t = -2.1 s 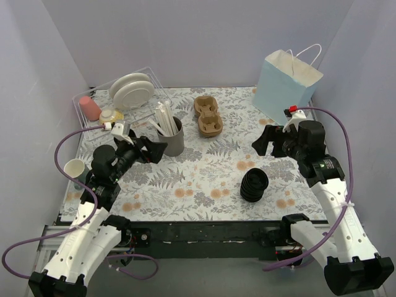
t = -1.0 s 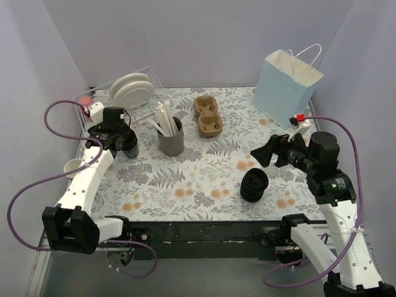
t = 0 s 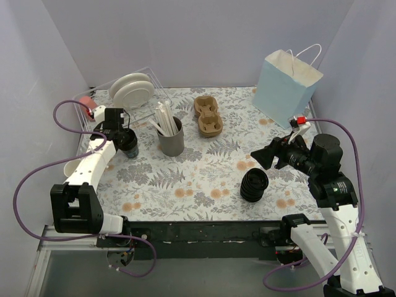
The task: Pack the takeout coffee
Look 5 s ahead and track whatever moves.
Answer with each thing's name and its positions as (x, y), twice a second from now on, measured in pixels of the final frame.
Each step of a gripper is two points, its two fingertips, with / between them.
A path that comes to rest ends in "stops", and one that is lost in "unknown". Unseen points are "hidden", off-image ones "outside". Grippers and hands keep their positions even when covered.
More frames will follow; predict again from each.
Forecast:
robot's left gripper: (112, 143)/(119, 138) (114, 142)/(118, 140) (113, 144)/(119, 141) (114, 142)/(119, 139) (114, 142)/(119, 140) (114, 143)/(119, 140) (114, 143)/(119, 140) (114, 141)/(119, 139) (116, 141)/(117, 140) (116, 137)/(117, 136) (116, 135)/(117, 134)

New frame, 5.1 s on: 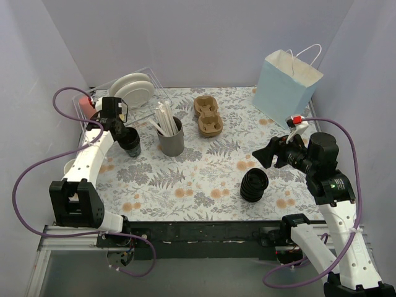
dark translucent coffee cup: (130, 139) (131, 139) (131, 139) (131, 139) (132, 139) (132, 138) (131, 136) (130, 132) stops
robot's left gripper: (116, 136)/(118, 135) (114, 141)/(121, 138) (116, 142)/(119, 140) (116, 140)/(119, 139) (117, 140)/(119, 139) (117, 139)/(118, 139) (116, 137)/(117, 137) (114, 131)/(115, 130) (115, 129)/(116, 128) stops
robot's right gripper: (253, 152)/(266, 147) (253, 153)/(266, 148) (253, 153)/(266, 148) (253, 153)/(266, 148) (253, 153)/(266, 148) (253, 153)/(266, 148) (253, 153)/(266, 148) (253, 152)/(265, 147) (253, 149)/(265, 145) (239, 128)/(248, 128) (173, 112)/(185, 111)

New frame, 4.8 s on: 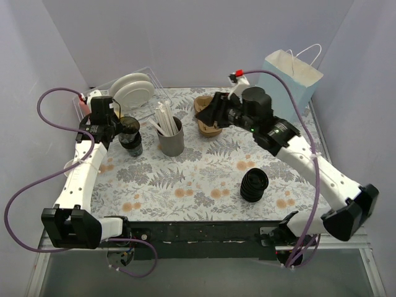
dark translucent coffee cup: (129, 130) (131, 131) (131, 131) (131, 131) (131, 131) (131, 130) (129, 132) (130, 125) (187, 174) (197, 178) (204, 180)
robot's left gripper: (115, 128)/(116, 127) (117, 129)/(118, 128) (117, 129)/(118, 128) (117, 130)/(119, 129) (118, 128)/(119, 127) (118, 129)/(120, 128) (111, 129)/(124, 122) (96, 115)/(120, 101) (119, 125)/(141, 118) (139, 147)/(157, 144) (146, 152)/(163, 152)
robot's right gripper: (196, 114)/(207, 114) (146, 119)/(157, 117) (138, 127)/(148, 126) (136, 129)/(144, 130) (136, 128)/(143, 129) (139, 129)/(141, 129) (139, 129)/(139, 129) (139, 117)/(139, 117) (197, 167)/(197, 167) (210, 175)/(210, 175) (214, 170)/(219, 168)

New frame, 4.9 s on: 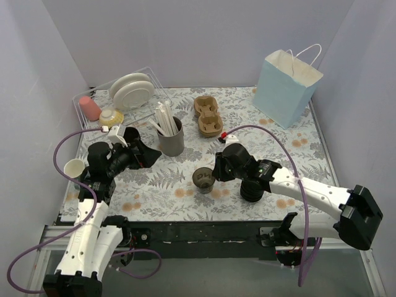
black cup lid: (256, 179) (256, 179) (256, 179) (257, 178) (251, 165) (237, 153) (231, 155) (231, 155) (232, 156) (227, 159) (210, 172)
robot's left gripper: (144, 153)/(161, 152) (154, 156)/(170, 157) (156, 156)/(172, 158) (156, 157)/(172, 158) (157, 157)/(172, 158) (184, 151)/(191, 152) (215, 153)/(218, 156) (227, 158)/(228, 161) (230, 158)/(230, 159) (227, 154)/(229, 154) (211, 174)/(213, 174)
robot's right gripper: (212, 173)/(216, 172) (236, 166)/(246, 163) (245, 176)/(253, 174) (248, 176)/(251, 176) (247, 165)/(249, 165) (232, 155)/(233, 154) (229, 156)/(230, 156) (231, 157)/(232, 157) (231, 157)/(232, 157) (241, 162)/(253, 156) (250, 165)/(268, 161)

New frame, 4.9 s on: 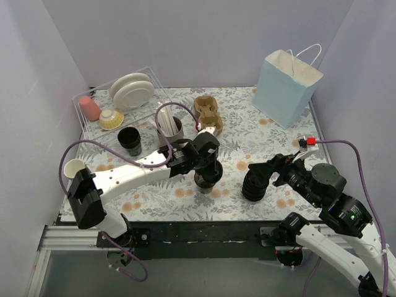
black cup lid: (212, 171) (202, 177) (204, 176) stops
robot's left gripper: (216, 171)/(217, 171) (206, 175)/(208, 175) (209, 173)/(210, 174) (207, 178)/(212, 178) (204, 173)/(223, 174) (186, 165)/(207, 163) (185, 172)/(201, 169) (187, 177)/(201, 174) stops
robot's right gripper: (249, 164)/(266, 160) (252, 166)/(270, 162) (252, 166)/(270, 162) (253, 166)/(271, 162) (250, 167)/(267, 163) (223, 176)/(236, 173) (212, 175)/(225, 172) (213, 176)/(222, 174) (217, 177)/(222, 176) (216, 172)/(224, 169) (212, 175)/(218, 173)

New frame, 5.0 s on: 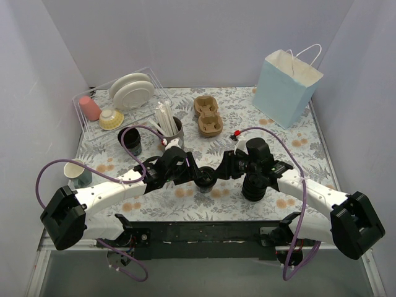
robot's left gripper: (190, 178)/(201, 174) (190, 178)/(201, 174) (191, 178)/(202, 174) (192, 178)/(203, 174) (192, 178)/(203, 174) (192, 178)/(203, 174) (190, 178)/(203, 173) (188, 167)/(199, 164) (184, 173)/(194, 171) (185, 176)/(193, 174) (184, 179)/(193, 174)

